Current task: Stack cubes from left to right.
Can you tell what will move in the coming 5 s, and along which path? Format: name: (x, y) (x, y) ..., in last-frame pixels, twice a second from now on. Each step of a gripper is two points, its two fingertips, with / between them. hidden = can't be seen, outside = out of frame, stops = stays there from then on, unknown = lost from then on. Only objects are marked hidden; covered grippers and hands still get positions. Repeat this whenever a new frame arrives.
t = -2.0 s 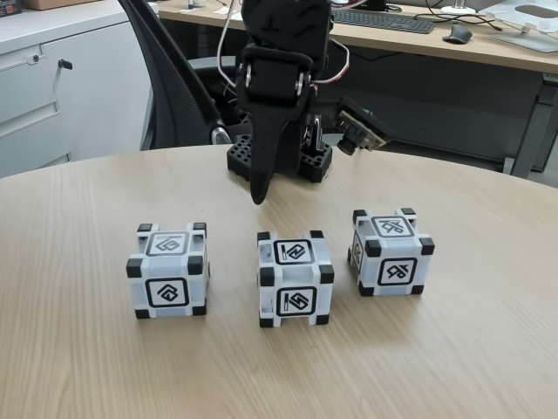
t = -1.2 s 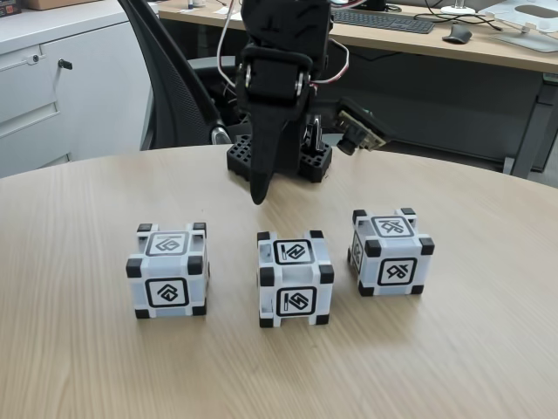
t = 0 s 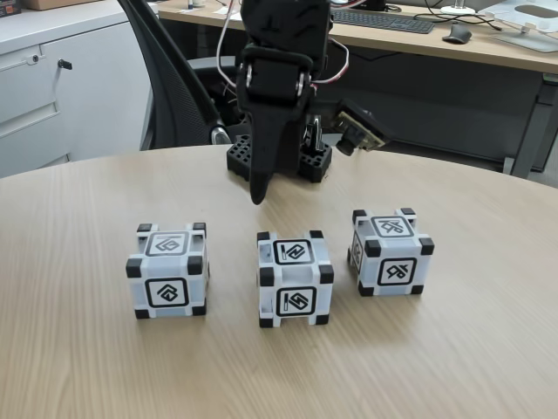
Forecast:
white cube with crossed symbol: (390, 252) (390, 252) (390, 252) (390, 252) (390, 252) (390, 252) (390, 252) (390, 252) (387, 244) (404, 227) (407, 204)
gripper: (259, 209)/(259, 209) (258, 176)/(258, 176) (240, 177)/(240, 177) (244, 220)/(244, 220) (285, 237)/(285, 237) (395, 226)/(395, 226) (385, 206)/(410, 251) (374, 211)/(420, 304) (361, 227)/(384, 298) (366, 232)/(381, 277) (391, 197)/(421, 229)

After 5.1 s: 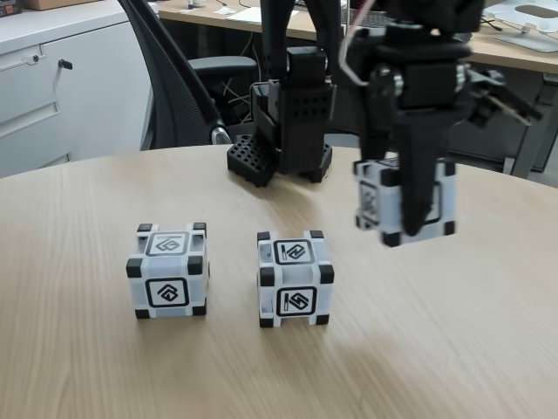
white cube with crossed symbol: (405, 199) (312, 205) (188, 192) (170, 189) (156, 189) (155, 198) (154, 207) stops
white cube with S-shaped symbol: (295, 278) (295, 278) (295, 278) (295, 278) (295, 278) (295, 278) (295, 278) (293, 274) (291, 268) (289, 261) (285, 251)
gripper: (380, 200)/(406, 233) (298, 207)/(305, 243) (193, 194)/(176, 227) (161, 183)/(131, 214) (167, 191)/(135, 224) (167, 193)/(139, 228) (165, 185)/(126, 256) (242, 203)/(247, 287) (273, 207)/(294, 294) (276, 241)/(286, 312) (273, 238)/(277, 285)

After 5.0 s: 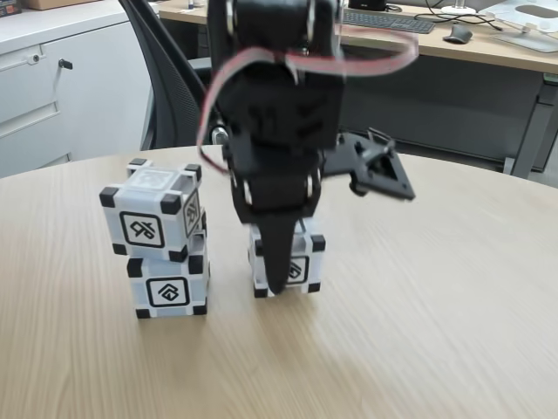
white cube with S-shaped symbol: (285, 251) (292, 173) (290, 74) (196, 65) (166, 85) (153, 112) (140, 139) (132, 147) stops
gripper: (273, 238)/(277, 285) (271, 184)/(280, 209) (262, 109)/(277, 96) (180, 94)/(173, 83) (142, 85)/(123, 74) (148, 136)/(121, 147) (148, 145)/(118, 166) (153, 142)/(119, 171) (154, 140)/(114, 172) (146, 81)/(129, 71) (190, 67)/(190, 67)

